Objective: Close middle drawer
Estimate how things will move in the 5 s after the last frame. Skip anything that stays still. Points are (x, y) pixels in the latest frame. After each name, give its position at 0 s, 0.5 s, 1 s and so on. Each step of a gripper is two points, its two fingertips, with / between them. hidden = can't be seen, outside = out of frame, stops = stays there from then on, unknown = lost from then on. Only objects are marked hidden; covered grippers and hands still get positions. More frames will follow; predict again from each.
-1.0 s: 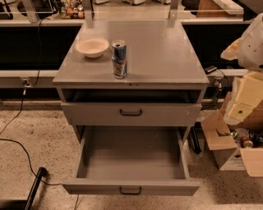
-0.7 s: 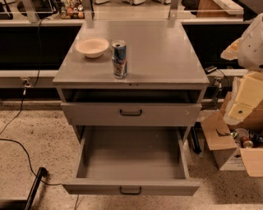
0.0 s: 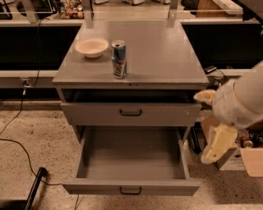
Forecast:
robot gripper: (194, 97)/(204, 161) (190, 119)/(197, 180) (191, 122)/(195, 181) (188, 134)/(188, 188) (185, 145)/(181, 196) (184, 149)/(183, 200) (178, 160)/(180, 208) (172, 181)/(175, 206) (172, 190)/(172, 194) (168, 195)/(168, 200) (168, 198)/(168, 206)

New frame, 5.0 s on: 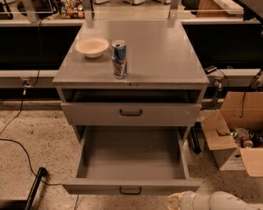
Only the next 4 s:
gray drawer with black handle: (131, 160) (131, 159) (131, 157) (131, 150) (131, 140) (131, 138) (131, 133) (131, 128) (131, 125)
robot gripper: (168, 198)/(168, 206) (167, 195)/(167, 201) (165, 190)/(165, 193) (162, 179)/(162, 182) (159, 165)/(159, 168) (160, 163)/(159, 166) (158, 156)/(158, 159) (157, 150)/(157, 152) (155, 145)/(155, 148)

